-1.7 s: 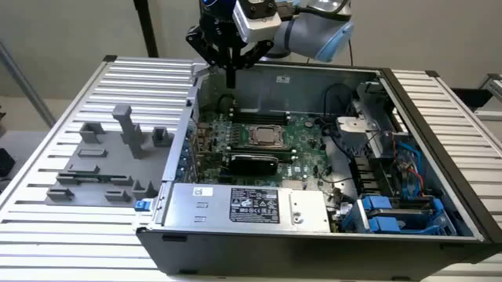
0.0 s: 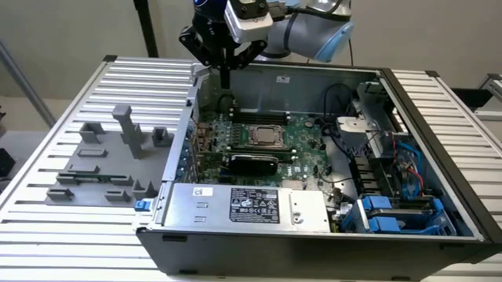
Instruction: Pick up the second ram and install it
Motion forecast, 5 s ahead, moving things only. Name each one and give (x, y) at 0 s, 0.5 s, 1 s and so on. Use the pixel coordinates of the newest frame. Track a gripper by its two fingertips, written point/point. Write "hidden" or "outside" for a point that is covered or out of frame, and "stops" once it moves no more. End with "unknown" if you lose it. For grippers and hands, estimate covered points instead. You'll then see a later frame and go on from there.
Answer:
gripper: (228, 87)/(228, 87) (215, 87)/(215, 87) (201, 88)/(201, 88) (187, 89)/(187, 89) (173, 90)/(173, 90) (159, 92)/(159, 92) (146, 95)/(146, 95) (132, 97)/(132, 97) (118, 100)/(118, 100) (105, 102)/(105, 102) (92, 105)/(92, 105)

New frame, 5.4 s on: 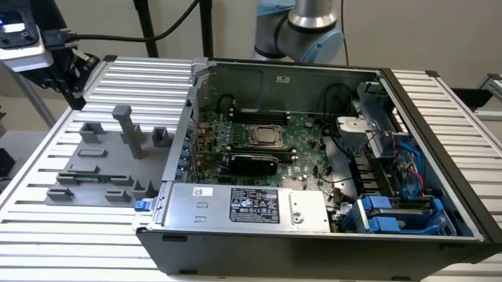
gripper: (82, 107)/(82, 107) (72, 110)/(72, 110) (72, 111)/(72, 111) (72, 111)/(72, 111) (72, 111)/(72, 111) (76, 111)/(76, 111) (78, 112)/(78, 112) (79, 114)/(79, 114) (79, 116)/(79, 116) (81, 118)/(81, 118) (82, 120)/(82, 120)

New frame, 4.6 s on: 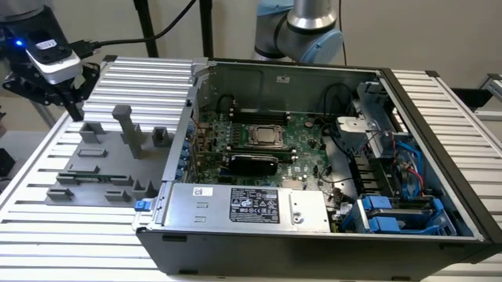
gripper: (81, 118)/(81, 118) (82, 120)/(82, 120) (83, 123)/(83, 123) (84, 125)/(84, 125) (85, 127)/(85, 127) (85, 128)/(85, 128) (85, 129)/(85, 129) (85, 130)/(85, 130) stops

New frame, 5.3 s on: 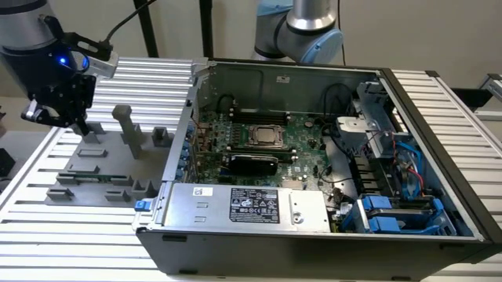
gripper: (84, 134)/(84, 134) (84, 135)/(84, 135) (85, 137)/(85, 137) (86, 140)/(86, 140) (87, 143)/(87, 143) (86, 148)/(86, 148) (90, 132)/(71, 167) (92, 135)/(74, 171) (94, 139)/(76, 174) (95, 142)/(78, 177) (97, 145)/(80, 180)

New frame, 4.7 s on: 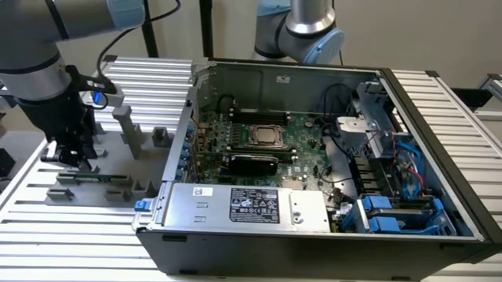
gripper: (96, 143)/(78, 179) (97, 147)/(80, 182) (99, 149)/(82, 184) (101, 152)/(84, 187) (102, 155)/(86, 189) (102, 156)/(86, 191) (103, 157)/(85, 192) (103, 157)/(85, 192) (103, 157)/(85, 192) (98, 177)/(98, 177) (100, 177)/(100, 177)

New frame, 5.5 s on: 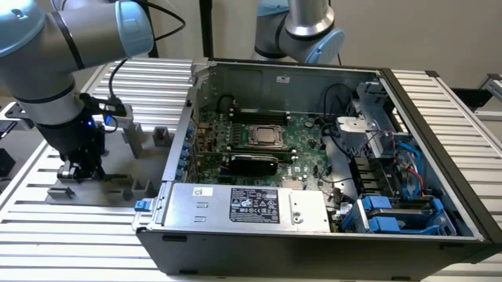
green RAM stick: (94, 178) (94, 178) (94, 178) (94, 178) (94, 178) (94, 178) (94, 178) (91, 173) (88, 168) (83, 161) (81, 156)
gripper: (100, 177)/(100, 177) (100, 177)/(100, 177) (100, 177)/(100, 177) (100, 177)/(100, 177) (100, 177)/(100, 177) (100, 177)/(100, 177) (100, 177)/(100, 177) (98, 174)/(98, 174) (94, 168)/(94, 168) (89, 161)/(89, 161) (84, 153)/(84, 153)

